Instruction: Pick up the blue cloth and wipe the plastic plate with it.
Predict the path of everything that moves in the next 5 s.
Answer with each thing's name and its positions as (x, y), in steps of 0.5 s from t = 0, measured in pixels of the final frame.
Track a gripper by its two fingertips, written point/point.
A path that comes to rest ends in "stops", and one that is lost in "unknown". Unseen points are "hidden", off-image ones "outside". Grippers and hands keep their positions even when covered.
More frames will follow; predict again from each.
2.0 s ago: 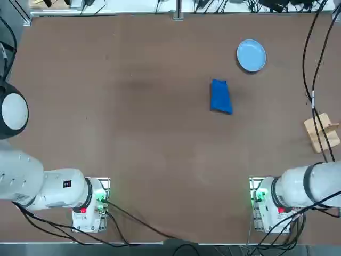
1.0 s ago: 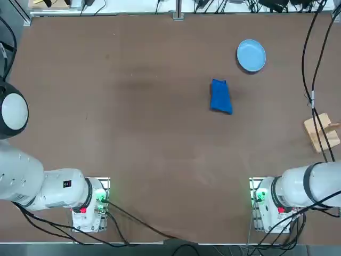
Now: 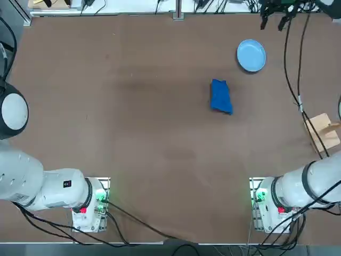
right gripper: (262, 29)/(280, 30) (248, 35)/(265, 36) (237, 41)/(254, 41) (228, 51)/(244, 51) (215, 67)/(230, 67) (212, 75)/(226, 75) (209, 88)/(223, 88) (207, 96)/(220, 95) (209, 98)/(222, 97) stops

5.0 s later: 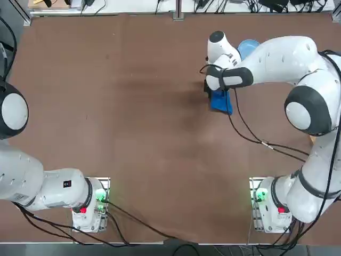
blue cloth: (221, 97) (221, 97) (221, 98) (222, 97) (223, 94) (224, 86) (232, 73) (242, 59) (255, 50) (260, 44) (260, 45)
right gripper: (210, 99)/(223, 97) (211, 101)/(222, 98) (213, 99)/(218, 98) (216, 96)/(218, 95) (217, 90)/(220, 90) (220, 81)/(223, 81) (230, 66)/(233, 66) (240, 51)/(243, 52) (253, 41)/(256, 43) (259, 38)/(262, 39) (260, 40)/(262, 42)

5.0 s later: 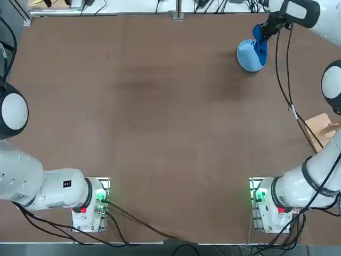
blue cloth: (260, 45) (258, 50) (258, 53) (258, 55) (258, 56) (258, 56) (258, 56) (254, 56) (250, 57) (247, 54) (250, 50)
right gripper: (260, 40)/(262, 42) (258, 46)/(260, 47) (257, 49)/(259, 51) (257, 52)/(259, 54) (256, 54)/(258, 56) (256, 55)/(258, 56) (255, 54)/(257, 56) (251, 54)/(253, 56) (247, 53)/(249, 55) (245, 50)/(247, 52) (247, 47)/(250, 49)

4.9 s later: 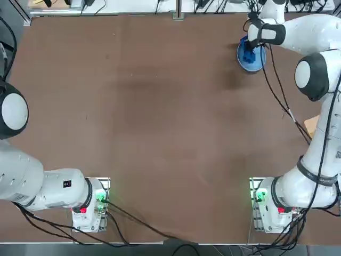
blue cloth: (247, 51) (255, 49) (256, 51) (251, 57) (246, 57) (249, 55) (256, 54) (257, 55) (251, 57) (250, 55) (250, 53)
right gripper: (245, 47)/(247, 49) (253, 46)/(255, 48) (254, 50)/(256, 51) (248, 55)/(250, 56) (243, 54)/(245, 56) (247, 51)/(249, 53) (254, 50)/(256, 52) (255, 52)/(257, 54) (249, 55)/(251, 56) (247, 53)/(250, 55) (248, 50)/(250, 52)

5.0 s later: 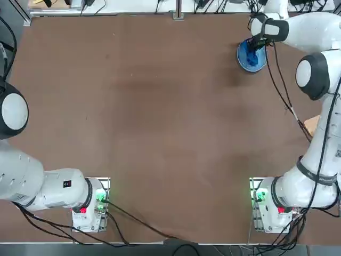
blue cloth: (250, 53) (256, 54) (258, 58) (250, 60) (248, 57) (252, 55) (257, 55) (255, 57) (251, 57) (249, 55) (255, 52)
right gripper: (248, 50)/(250, 52) (254, 51)/(256, 53) (255, 56)/(257, 58) (247, 59)/(249, 61) (245, 55)/(247, 57) (250, 51)/(252, 53) (255, 51)/(257, 53) (253, 55)/(255, 57) (248, 54)/(250, 56) (247, 52)/(249, 54) (253, 48)/(255, 50)

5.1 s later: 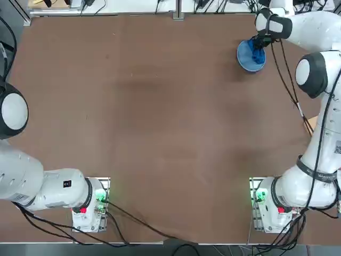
blue cloth: (257, 51) (258, 54) (255, 53) (243, 52) (229, 64) (223, 79) (221, 93) (219, 104) stops
right gripper: (254, 47)/(256, 49) (257, 51)/(259, 52) (255, 47)/(258, 48) (244, 42)/(247, 43) (230, 54)/(233, 55) (224, 69)/(227, 70) (222, 83)/(224, 84) (218, 96)/(222, 97) (216, 91)/(224, 94) (222, 76)/(234, 78) (239, 50)/(252, 51)

